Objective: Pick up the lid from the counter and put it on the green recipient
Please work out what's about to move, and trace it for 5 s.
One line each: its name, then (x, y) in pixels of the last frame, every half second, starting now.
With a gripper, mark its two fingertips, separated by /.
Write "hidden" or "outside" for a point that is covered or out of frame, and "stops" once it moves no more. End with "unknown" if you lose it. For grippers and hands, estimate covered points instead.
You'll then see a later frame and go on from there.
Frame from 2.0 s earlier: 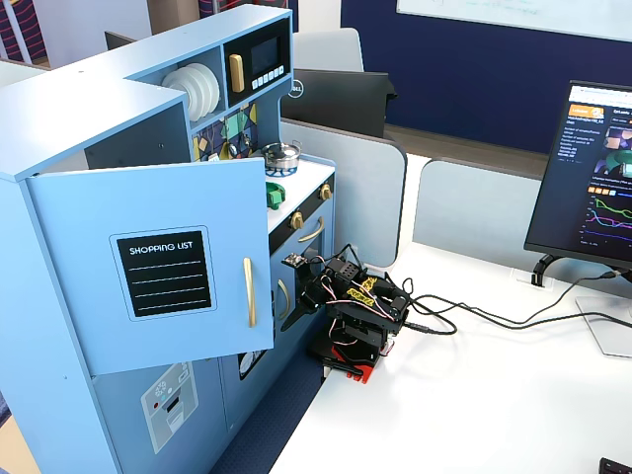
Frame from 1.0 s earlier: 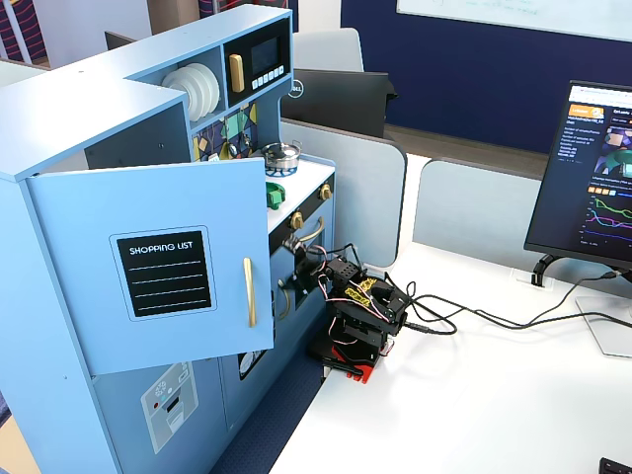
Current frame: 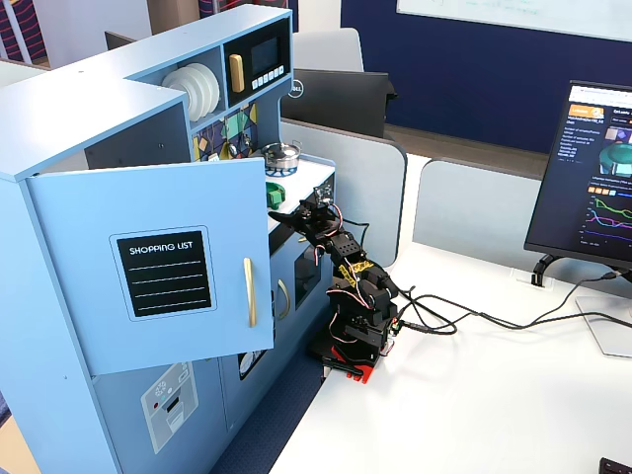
green toy pot: (262, 194) (262, 194) (262, 194) (262, 194) (262, 194) (261, 194) (260, 194) (260, 194) (248, 177) (229, 160) (216, 163)
black robot gripper: (269, 214)/(275, 212) (267, 209)/(284, 203) (266, 204)/(286, 196) (261, 202)/(280, 193) (255, 200)/(274, 192) (254, 200)/(267, 193) (254, 199)/(261, 195) (254, 199)/(260, 196) (248, 181)/(254, 177) (240, 164)/(246, 160) (226, 171)/(232, 167)

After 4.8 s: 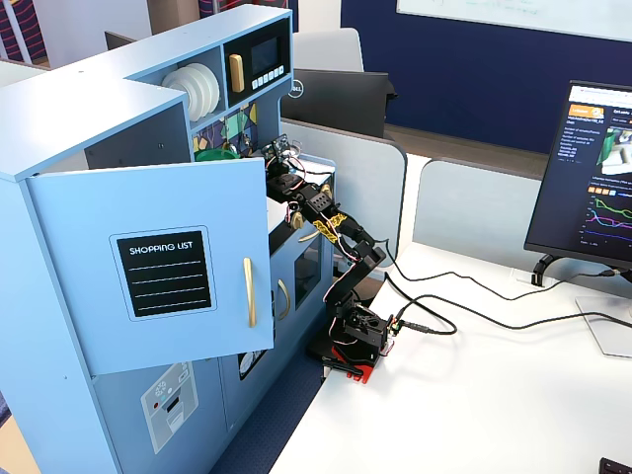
black robot gripper: (229, 166)/(235, 162) (222, 178)/(228, 174) (221, 186)/(227, 183) (220, 195)/(226, 191) (219, 202)/(227, 197) (220, 202)/(237, 192) (228, 202)/(243, 192) (255, 253)/(265, 243) (273, 286)/(280, 279) (290, 311)/(294, 307) (298, 319)/(301, 317)

